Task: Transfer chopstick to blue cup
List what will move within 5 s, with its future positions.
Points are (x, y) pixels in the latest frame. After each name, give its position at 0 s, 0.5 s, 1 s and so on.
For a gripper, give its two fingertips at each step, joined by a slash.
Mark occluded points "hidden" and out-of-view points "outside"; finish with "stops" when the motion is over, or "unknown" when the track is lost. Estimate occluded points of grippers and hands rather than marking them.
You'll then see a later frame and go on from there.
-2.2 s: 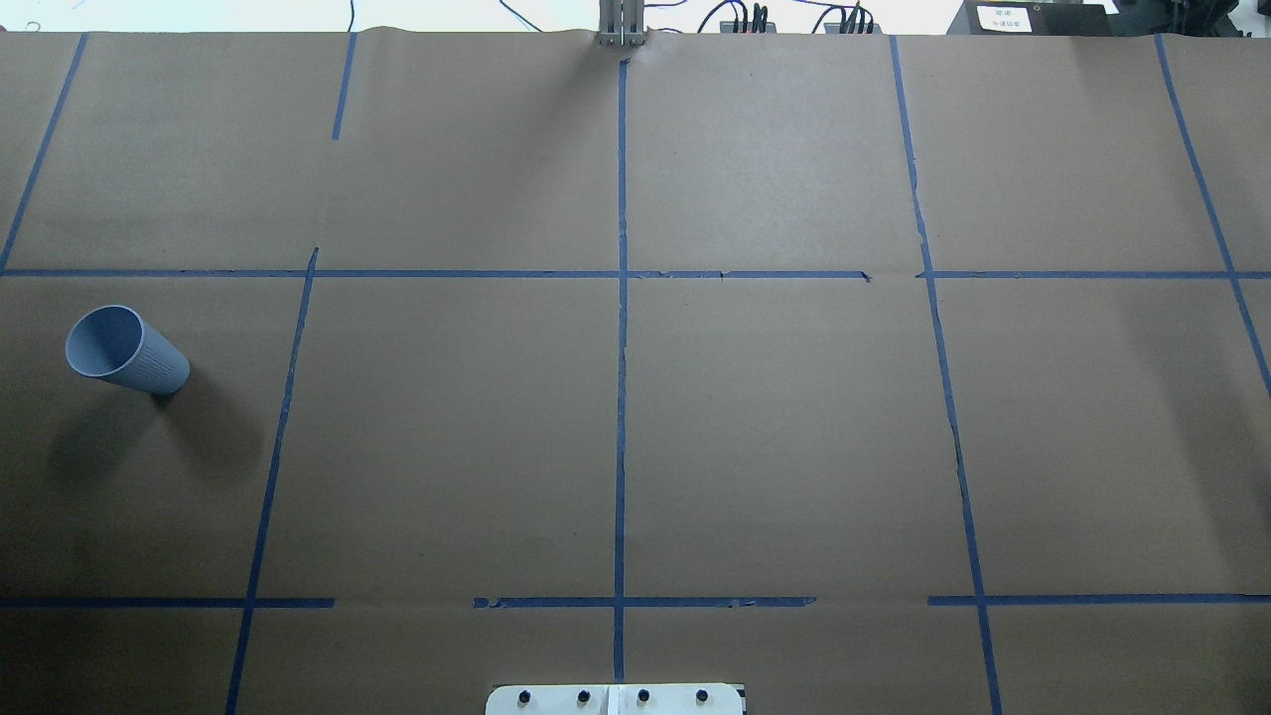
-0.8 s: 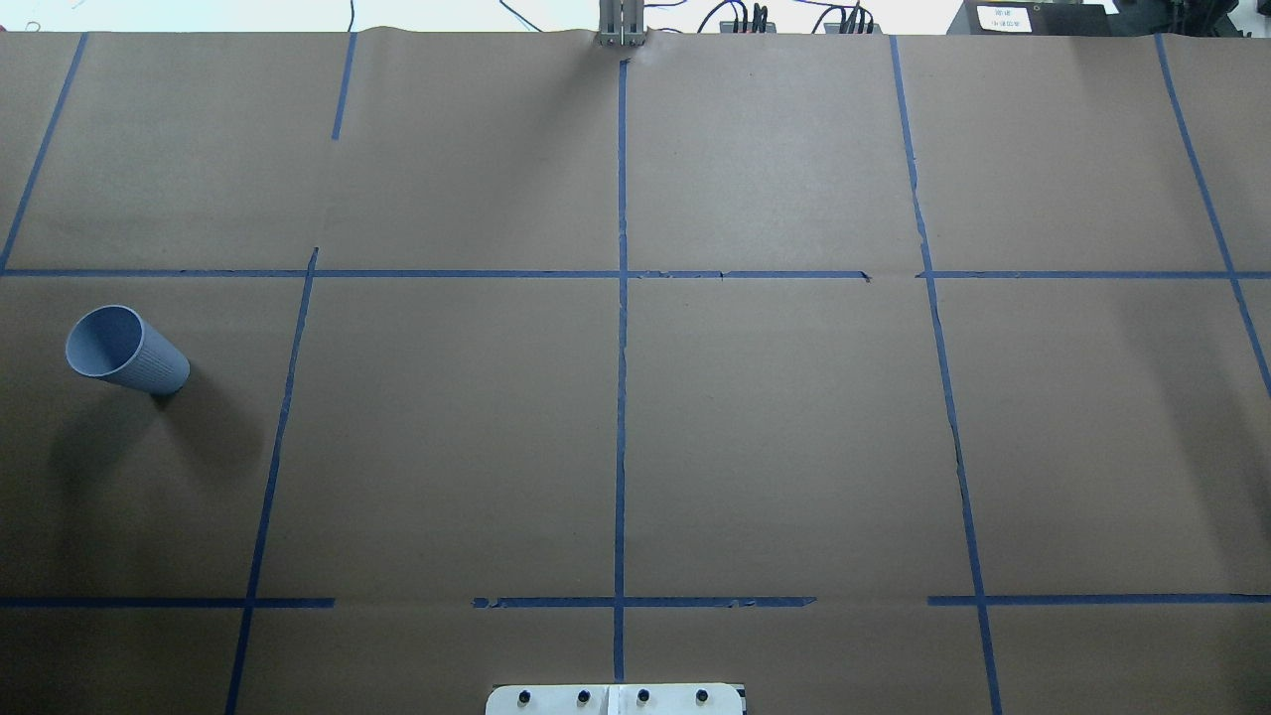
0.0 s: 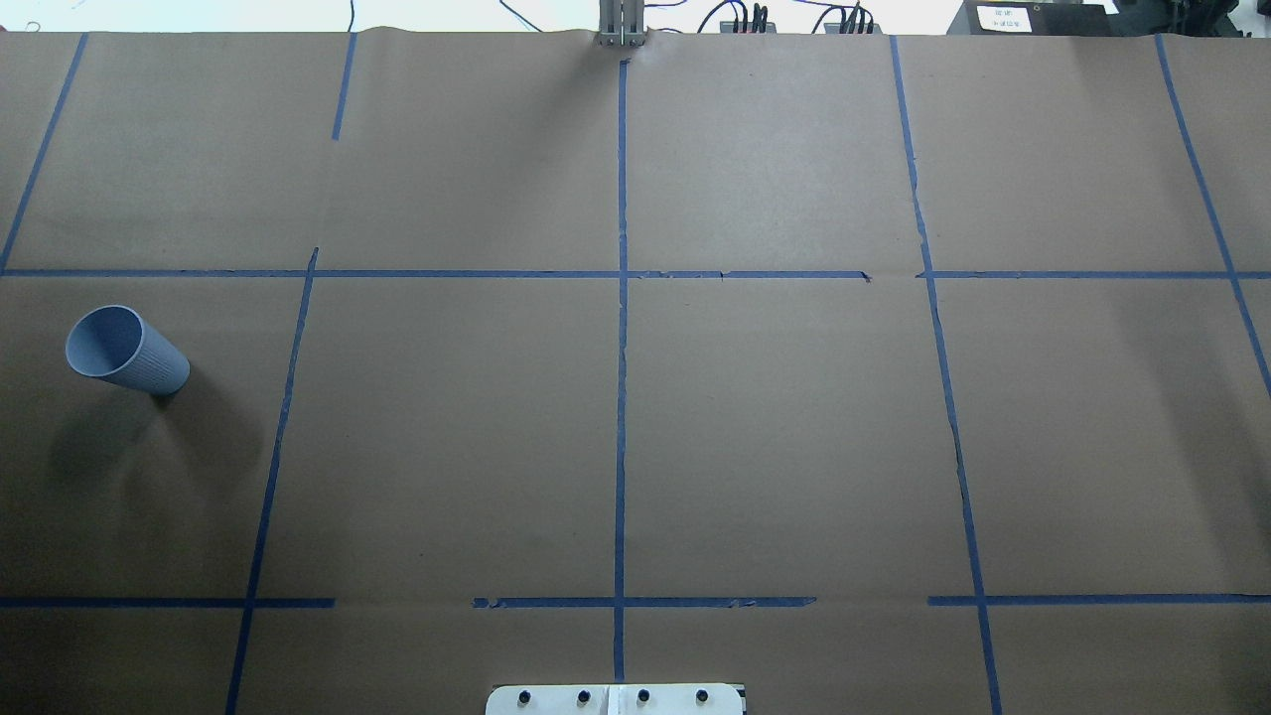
blue cup: (127, 350) (127, 350) (127, 350) (127, 350) (135, 346) (218, 298) (374, 303) (551, 328) (632, 353) (629, 362) (626, 365)
robot's left gripper: outside/(18, 279) (24, 316)/(96, 318) (54, 342)/(125, 347) (81, 350)/(129, 353) (114, 349)/(117, 349) (183, 304)/(186, 304) (409, 318)/(412, 318) (576, 340)/(579, 340) (602, 364)/(604, 363) (596, 373)/(599, 372) (580, 373)/(610, 367)

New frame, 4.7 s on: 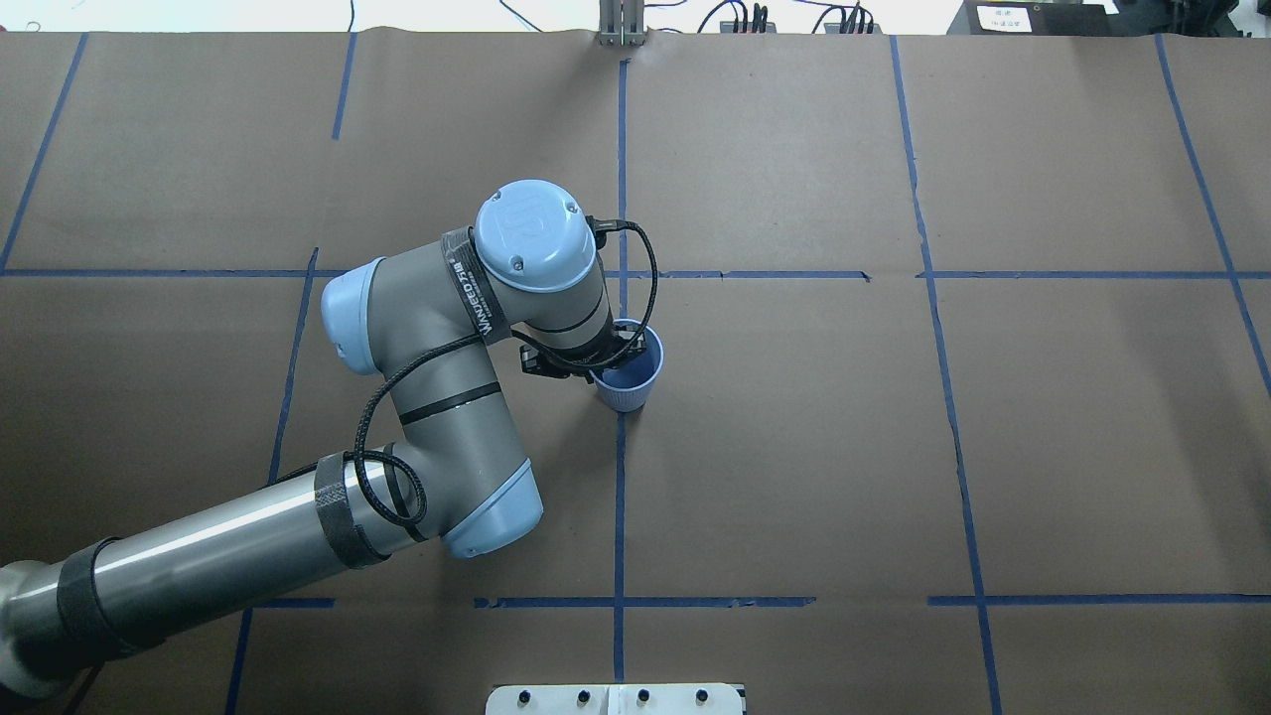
robot's left gripper: (594, 374)/(598, 373) (561, 361)/(620, 350) (438, 313)/(521, 311) (162, 240)/(241, 259) outside/(20, 240) outside/(2, 242) outside/(10, 248) stops

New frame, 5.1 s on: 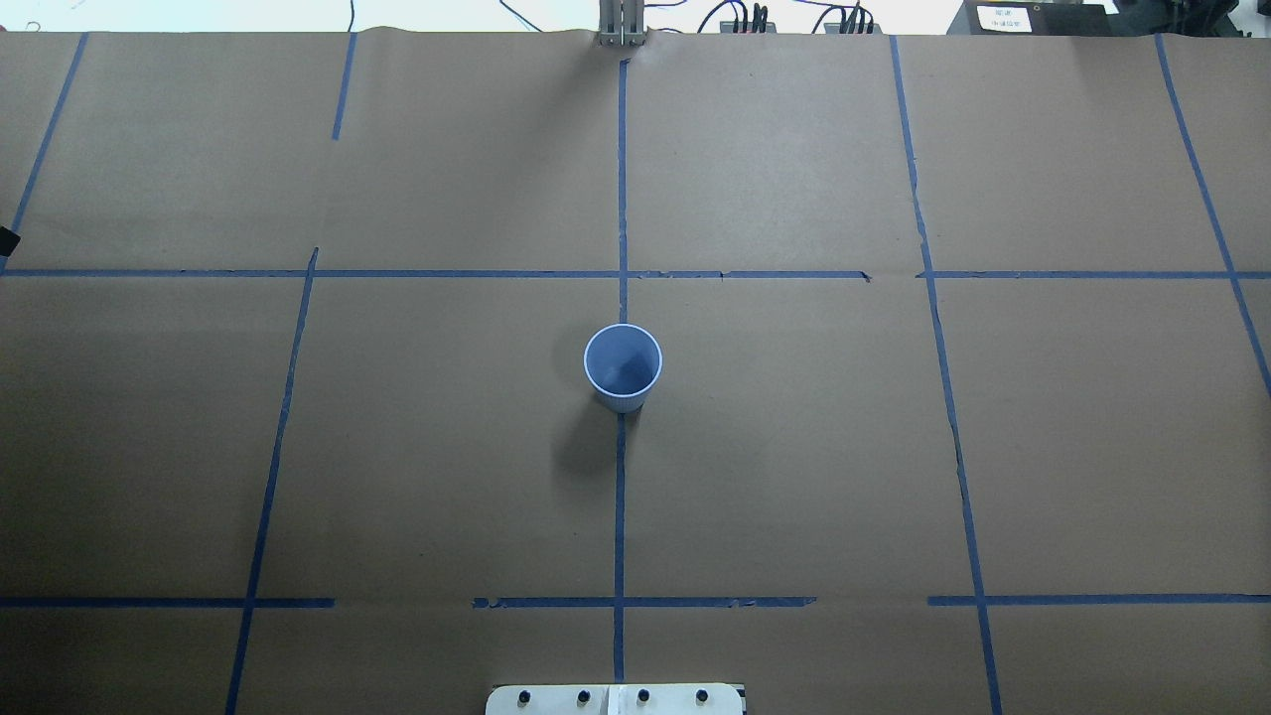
pink chopstick: hidden hidden hidden (1123, 218) (953, 234) (751, 268) (681, 283) (658, 301) (646, 329) (644, 335) (634, 334)
robot's left gripper: outside/(13, 247) outside/(10, 250) outside outside outside outside stops
robot's right gripper: outside outside outside (1101, 127)/(1108, 128) (913, 144)/(921, 147) (752, 177)/(761, 181) (697, 204)/(706, 207) (675, 215)/(683, 217) (663, 251)/(671, 254) (659, 260)/(667, 262) (648, 257)/(660, 260)

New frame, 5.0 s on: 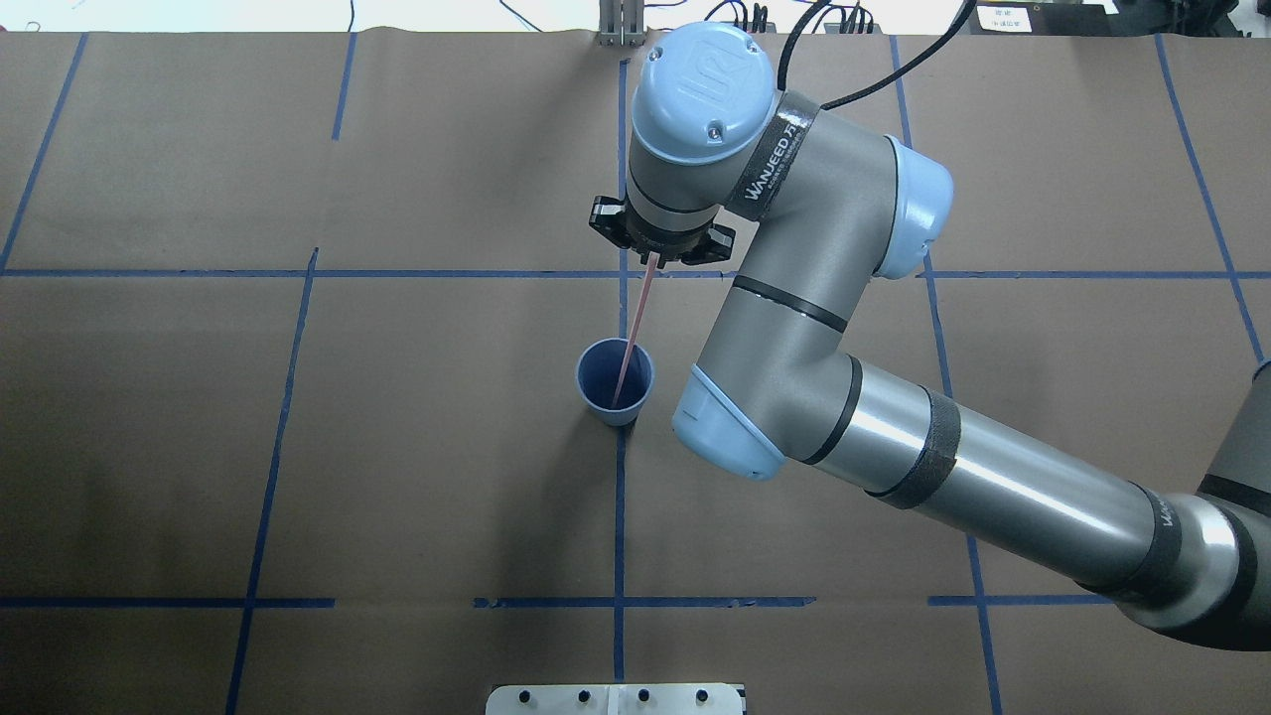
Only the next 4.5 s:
robot's right gripper: (648, 257)/(660, 260) (617, 244)/(683, 260) (705, 197)/(789, 207) (915, 149)/(995, 142) (1119, 177)/(1193, 155) outside outside stops

